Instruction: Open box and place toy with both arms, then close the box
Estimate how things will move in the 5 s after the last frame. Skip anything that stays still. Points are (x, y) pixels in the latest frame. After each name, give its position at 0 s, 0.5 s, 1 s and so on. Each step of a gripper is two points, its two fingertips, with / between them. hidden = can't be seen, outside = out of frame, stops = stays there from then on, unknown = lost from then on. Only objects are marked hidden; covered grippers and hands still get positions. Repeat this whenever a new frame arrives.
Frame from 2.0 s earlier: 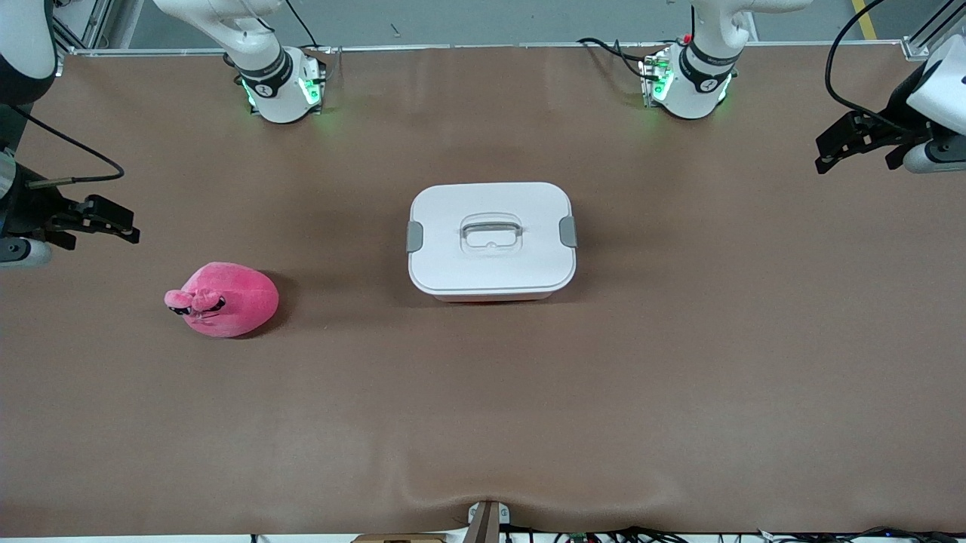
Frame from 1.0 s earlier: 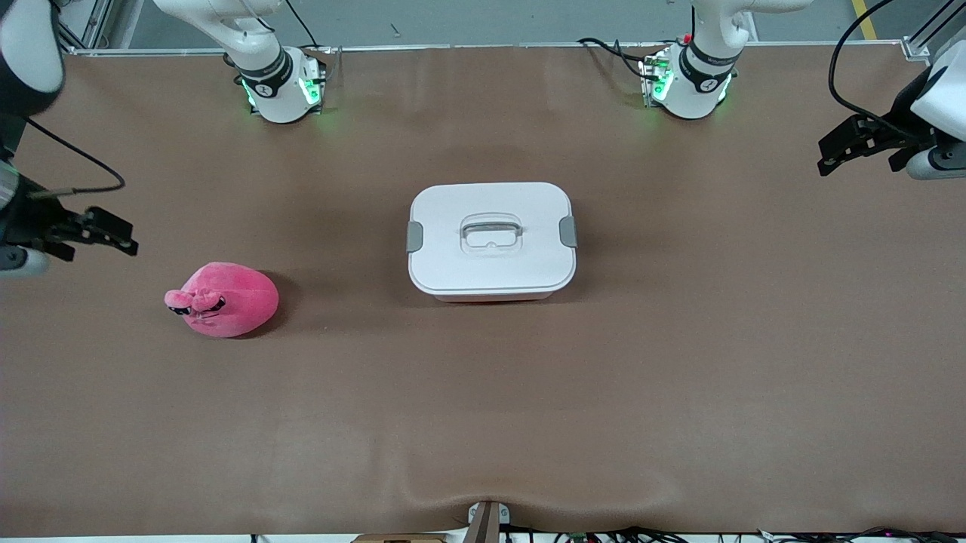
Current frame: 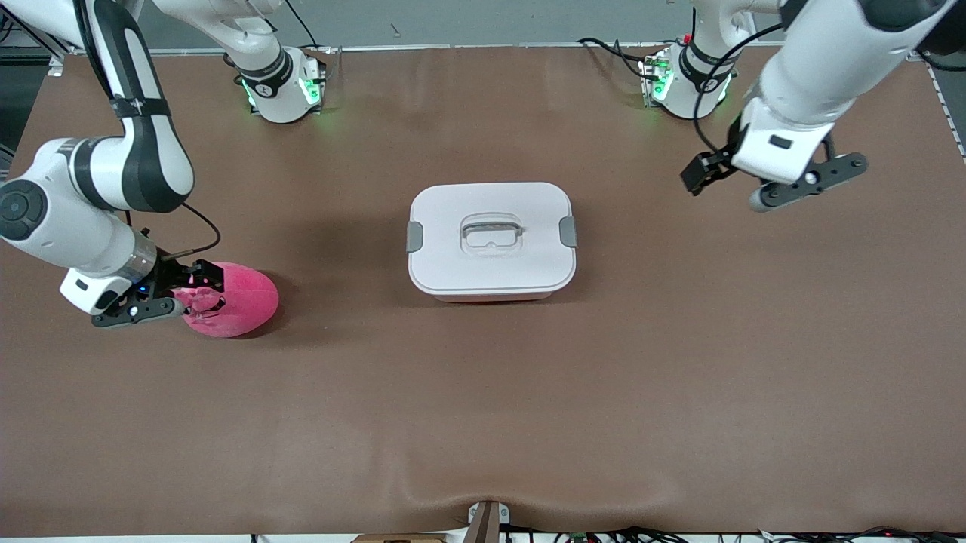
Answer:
pink plush toy: (225, 299) (225, 299) (229, 298) (225, 293) (220, 288) (207, 272) (203, 274) (206, 276) (228, 282) (241, 280) (262, 273)
robot's left gripper: (693, 191)/(747, 170) (627, 211)/(670, 180) (584, 220)/(619, 183) (552, 229)/(576, 188) (527, 241)/(538, 198) (505, 240)/(508, 202) (497, 243)/(497, 212) (496, 242)/(496, 220) (496, 233)/(496, 230) stops
robot's right gripper: (173, 299)/(218, 289) (189, 300)/(219, 293) (207, 299)/(211, 298) (196, 292)/(199, 291) (183, 281)/(186, 280) (166, 257)/(169, 255) (160, 260)/(162, 257) (177, 261)/(179, 258) (195, 264)/(196, 261) (205, 258)/(206, 255) (230, 250)/(230, 247)

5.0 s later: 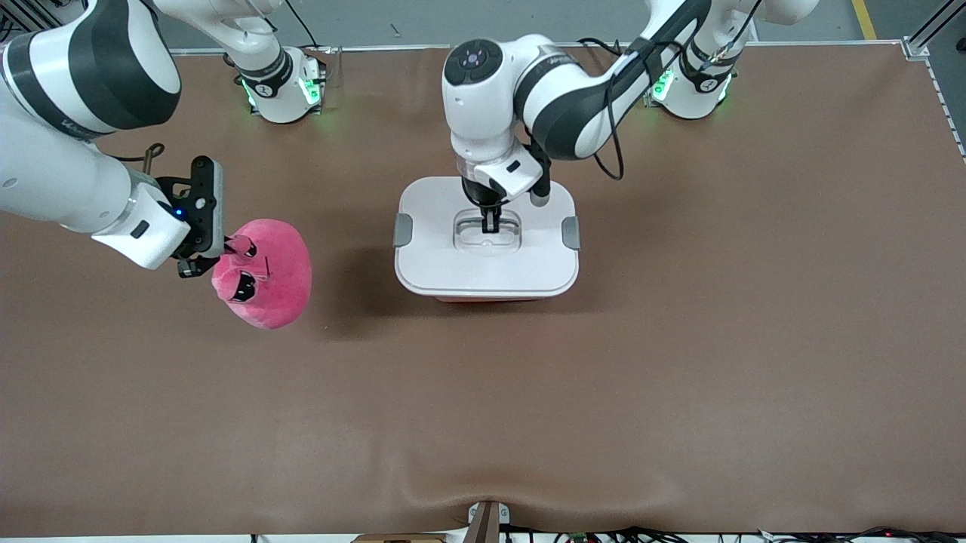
pink plush toy: (263, 273) (265, 267) (320, 248) (379, 232) (430, 222) (430, 234) (442, 237) (464, 241) (486, 245) (506, 249) hidden
white box lid with handle: (488, 235) (519, 226) (614, 226) (680, 244) (741, 262) (766, 273) (776, 275) (749, 268) (721, 260) (691, 254) (630, 255)
robot's left gripper: (493, 231)/(493, 228) (527, 220)/(527, 217) (629, 222)/(630, 219) (711, 246)/(713, 242) (760, 268)/(762, 265) (777, 280)/(780, 278) (792, 284)/(795, 282) (785, 282)/(788, 280) (779, 278)/(782, 276) (706, 262)/(708, 259) (621, 253)/(622, 249)
robot's right gripper: (230, 250)/(230, 247) (236, 241)/(235, 238) (292, 219)/(290, 216) (358, 192)/(357, 188) (419, 190)/(417, 187) (425, 202)/(424, 199) (437, 209)/(432, 199) (425, 230)/(408, 187) (297, 264)/(297, 211) (241, 276)/(264, 224) (184, 267)/(227, 225)

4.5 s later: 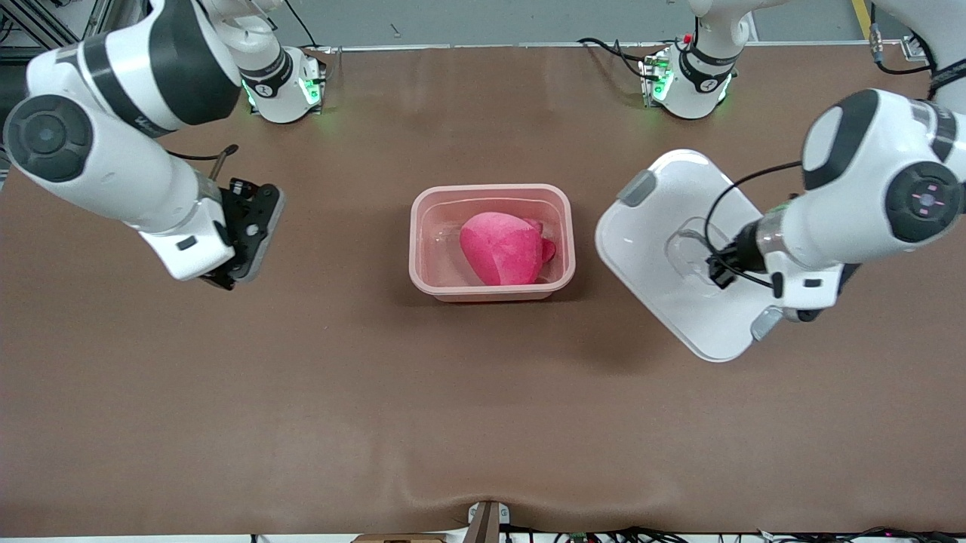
white box lid with handle: (696, 253) (634, 255) (572, 256) (536, 254) (515, 250) (494, 246) (488, 245) (492, 243) stops
robot's left gripper: (712, 263)/(714, 260) (626, 252)/(627, 248) (572, 262)/(573, 258) (543, 249)/(543, 245) (508, 234)/(508, 230) (496, 243)/(496, 240) (493, 243)/(493, 240) (494, 238)/(494, 235) stops
robot's right gripper: (246, 275)/(267, 223) (186, 270)/(227, 228) (126, 259)/(183, 231) (69, 247)/(134, 236) (37, 238)/(101, 235) (37, 237)/(98, 235) (51, 227)/(109, 224) (55, 228)/(113, 224) (44, 239)/(105, 234) stops

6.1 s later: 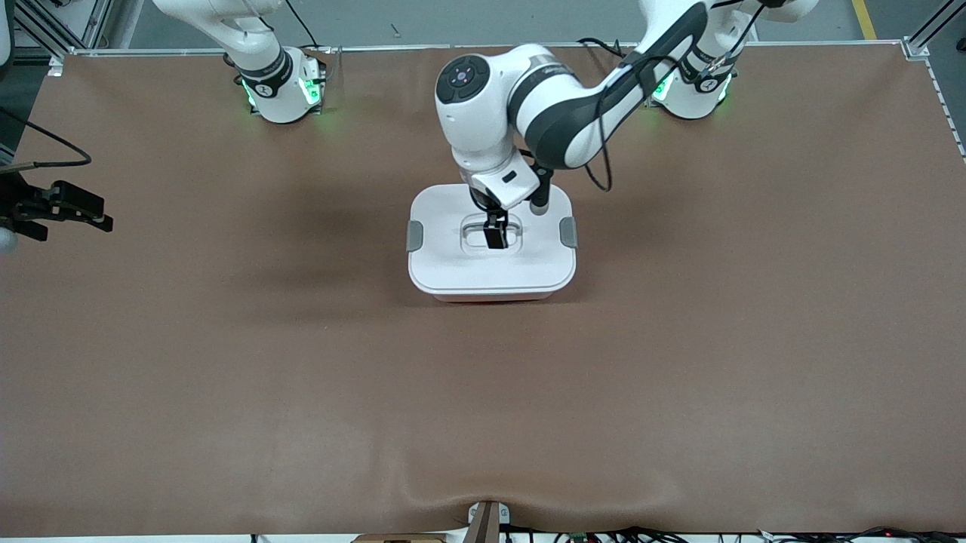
robot's left gripper: (502, 246)/(507, 205) (561, 240)/(570, 192) (634, 260)/(649, 210) (682, 270)/(709, 223) (691, 267)/(730, 228) (717, 270)/(763, 239) (763, 254)/(818, 231) (789, 217)/(851, 198) (797, 190)/(862, 173) (804, 168)/(868, 155) (823, 159)/(890, 155)
robot's right gripper: (47, 236)/(107, 227) (48, 236)/(108, 227) (48, 236)/(108, 227) (48, 236)/(108, 227) (48, 236)/(108, 227) (47, 236)/(107, 227) (47, 227)/(106, 218) (47, 224)/(107, 216) (48, 219)/(108, 214) (66, 220)/(126, 214) (78, 219)/(138, 214)

